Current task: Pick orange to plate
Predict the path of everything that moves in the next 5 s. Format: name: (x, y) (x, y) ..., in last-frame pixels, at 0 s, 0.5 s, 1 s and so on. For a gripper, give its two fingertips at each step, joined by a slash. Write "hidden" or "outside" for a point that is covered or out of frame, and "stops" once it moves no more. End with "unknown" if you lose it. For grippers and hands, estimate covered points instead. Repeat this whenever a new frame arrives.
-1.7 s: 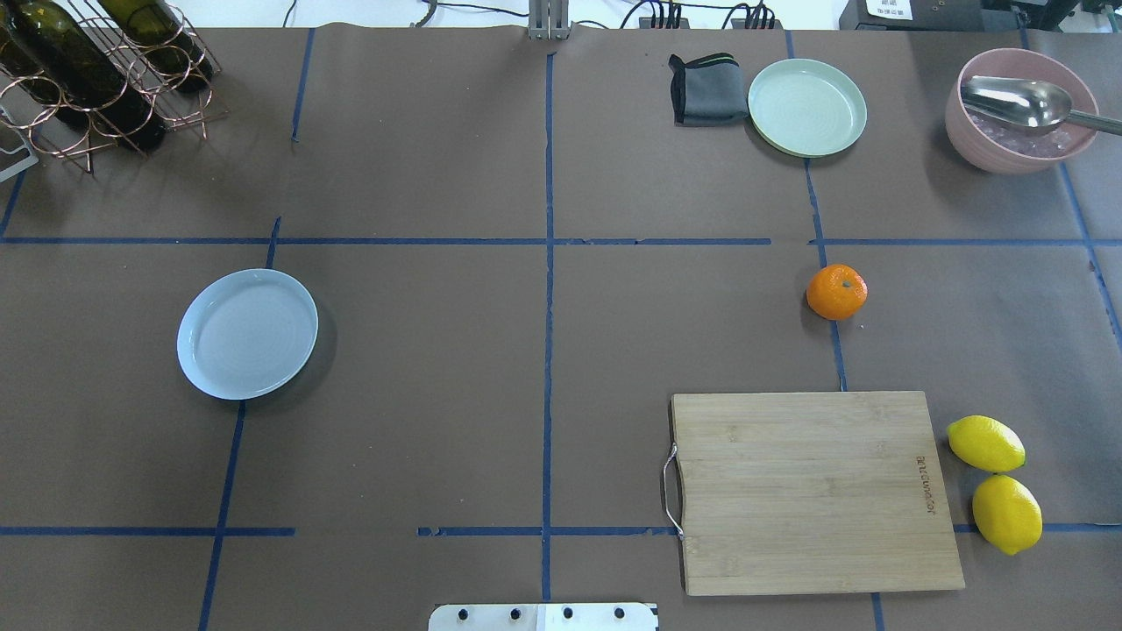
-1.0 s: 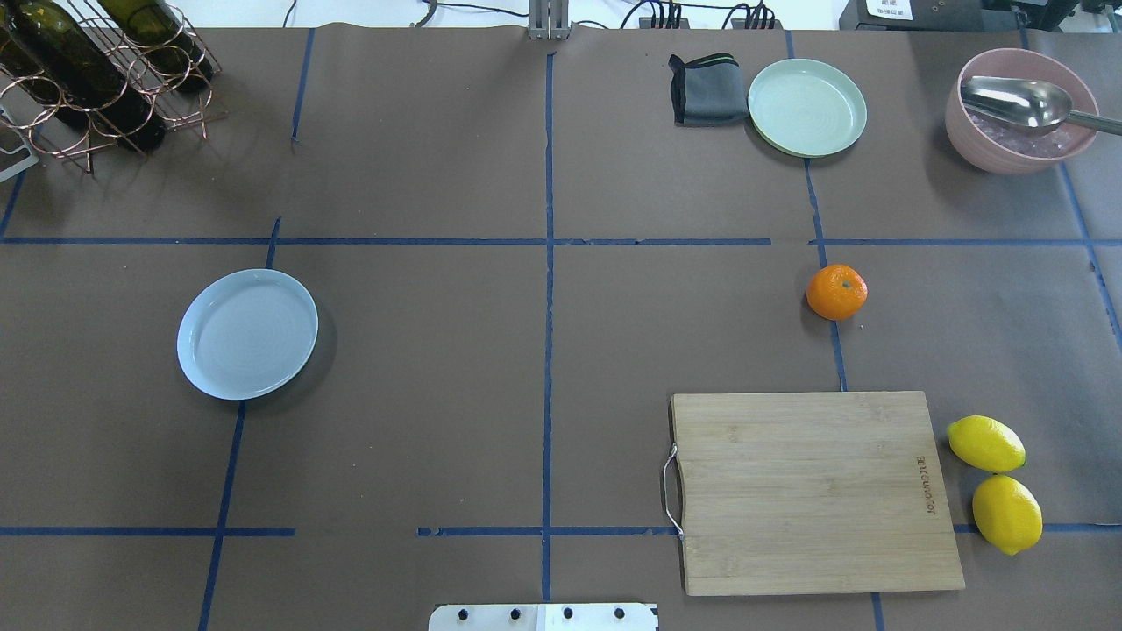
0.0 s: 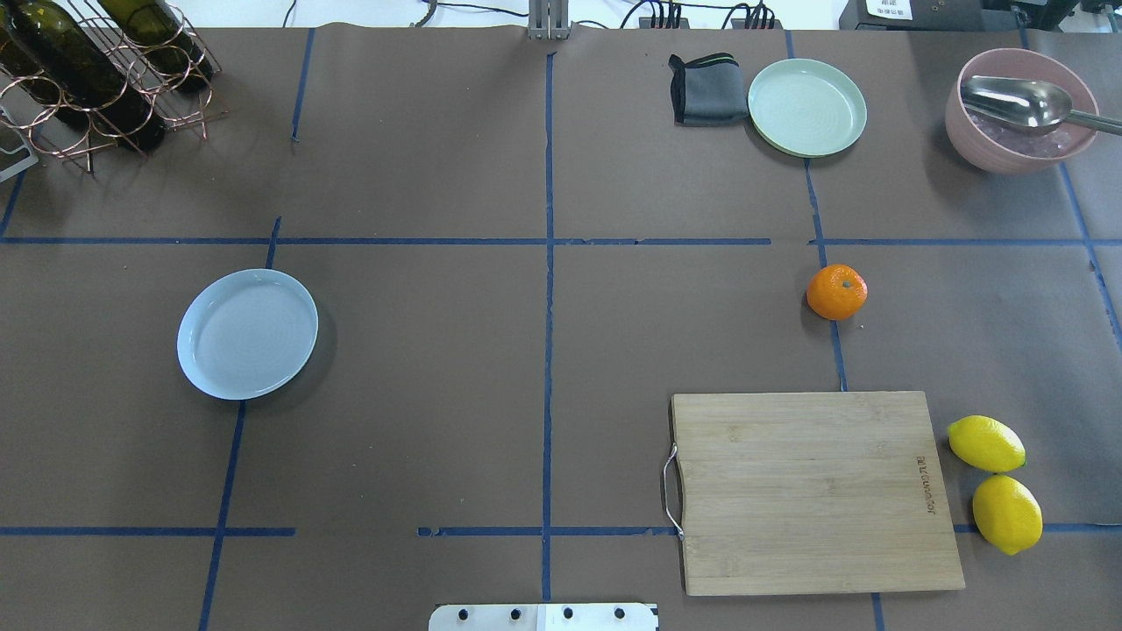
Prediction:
light blue plate: (247, 333) (247, 333) (247, 333) (257, 334) (271, 335) (376, 278) (496, 275) (545, 289) stops
robot's left gripper: outside/(46, 210) (98, 290)/(154, 297) (162, 338)/(198, 335) (186, 343)/(199, 341) (210, 332)/(211, 332) (314, 278)/(316, 278) (444, 280)/(445, 280) (486, 299)/(488, 299) (445, 296)/(494, 289) (280, 230)/(344, 243) (9, 181)/(75, 206)
robot's right gripper: outside outside outside outside outside outside outside outside outside (1099, 239)/outside (1061, 211)/(1120, 193)

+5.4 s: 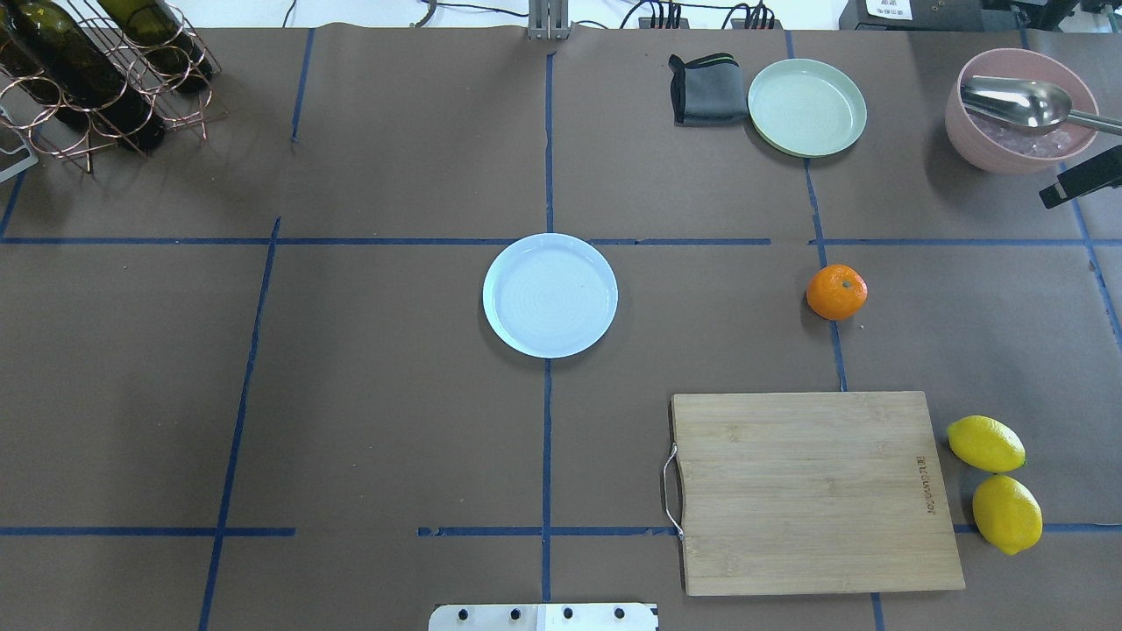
orange: (836, 293) (836, 293) (836, 293) (836, 293) (834, 294) (827, 294) (725, 291) (623, 288) (537, 287) (544, 291) (550, 286)
robot's right gripper: (1042, 199)/(1102, 180) (992, 208)/(1051, 188) (875, 234)/(935, 215) (817, 270)/(875, 252) (805, 296)/(861, 276) (795, 304)/(842, 286) (702, 269)/(750, 256) (552, 262)/(604, 257) (514, 291)/(565, 286) (524, 295)/(579, 289) (525, 271)/(588, 264)

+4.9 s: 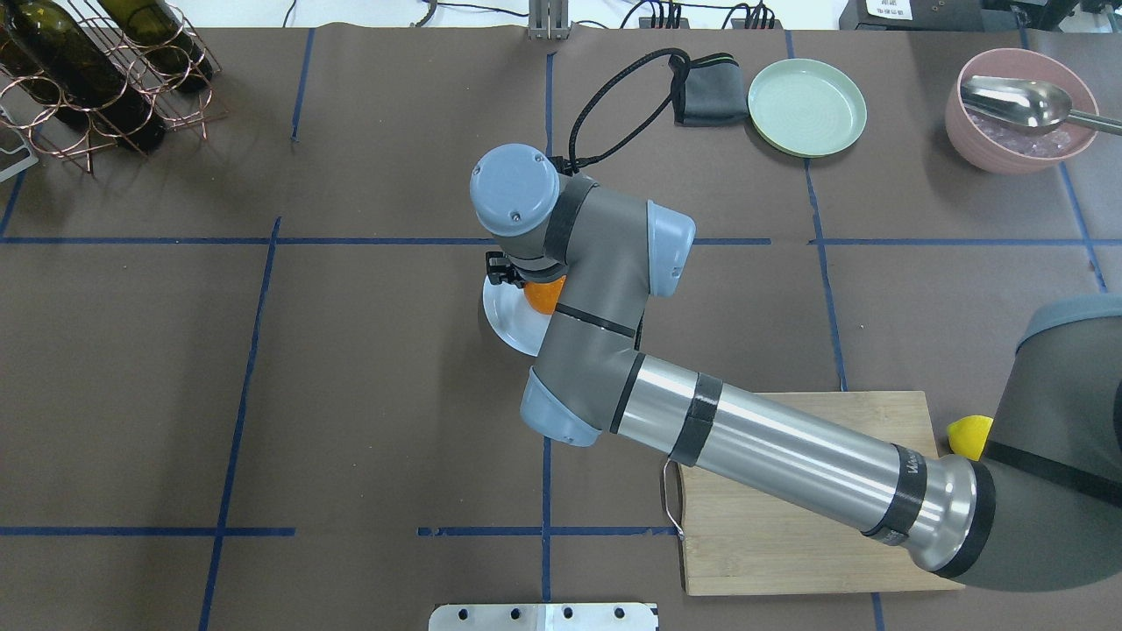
robot's right gripper: (525, 278)/(587, 271) (611, 177)/(681, 163) (909, 107)/(970, 79) outside outside outside stops

